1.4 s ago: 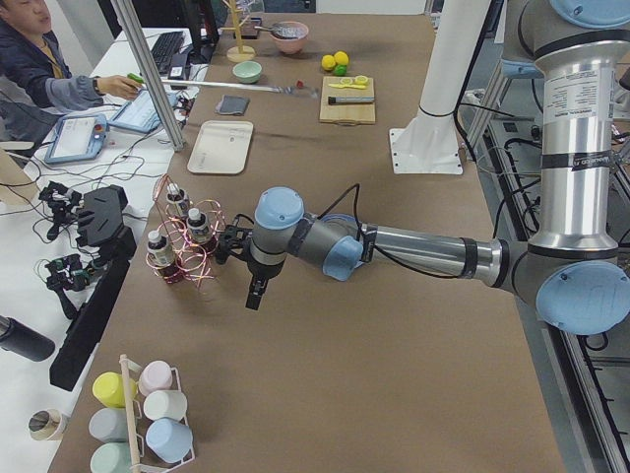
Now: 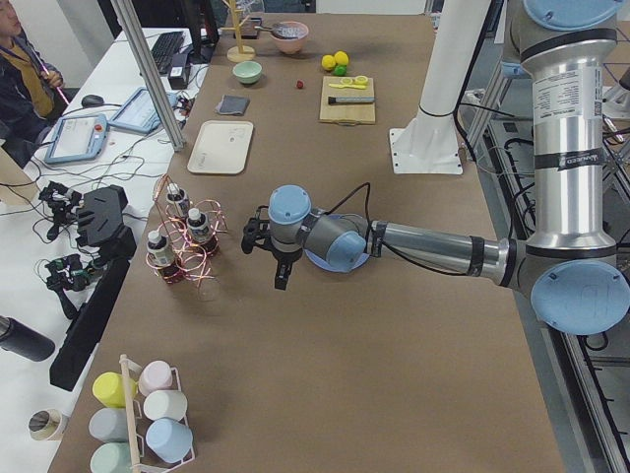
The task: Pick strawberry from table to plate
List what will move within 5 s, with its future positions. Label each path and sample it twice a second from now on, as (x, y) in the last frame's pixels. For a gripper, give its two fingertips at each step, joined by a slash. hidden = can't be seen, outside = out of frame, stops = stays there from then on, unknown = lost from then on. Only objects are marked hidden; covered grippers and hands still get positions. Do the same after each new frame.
round blue plate: (338, 242) (338, 242) (338, 242) (341, 241) (324, 195) (316, 152) (323, 145) stops
left gripper (foreground arm): (279, 289)/(282, 287) (308, 286)/(312, 284) (327, 288)/(330, 286) (330, 282)/(333, 279) (315, 230)/(318, 227) (310, 181)/(313, 178) (322, 168)/(325, 165) (325, 165)/(328, 162) (326, 165)/(329, 161) (326, 165)/(329, 161) (314, 173)/(317, 170)
right gripper (background arm): outside (306, 19)/(308, 17) (303, 22)/(305, 20) (301, 22)/(302, 20) (288, 36)/(290, 34) (280, 53)/(282, 51) (285, 72)/(287, 69) (290, 80)/(292, 77) (295, 85)/(297, 81) (299, 89)/(301, 86) (305, 108)/(306, 105)

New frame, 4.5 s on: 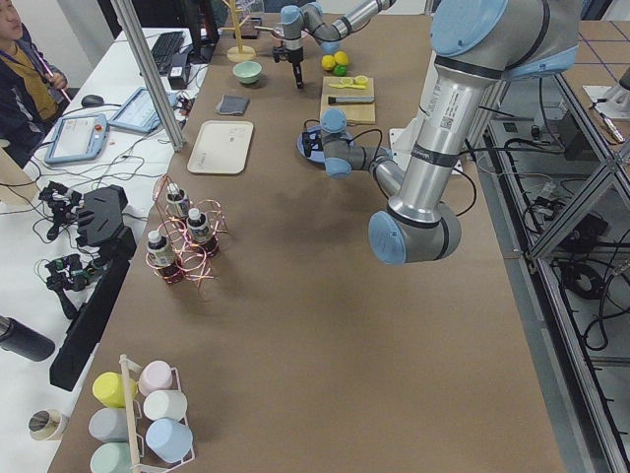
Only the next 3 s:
small red strawberry: (299, 85) hidden hidden (324, 142) stops
left gripper (foreground arm): (326, 165)/(329, 161) (314, 173)/(317, 170) (302, 182)/(306, 179) (292, 195)/(296, 192) (280, 219)/(284, 217) (270, 254)/(275, 252) (264, 298)/(271, 296)
right gripper (background arm): (299, 89)/(301, 86) (305, 108)/(306, 105) (312, 127)/(314, 125) (317, 136)/(320, 133) (298, 93)/(300, 90) (293, 57)/(295, 55) (301, 30)/(303, 28)

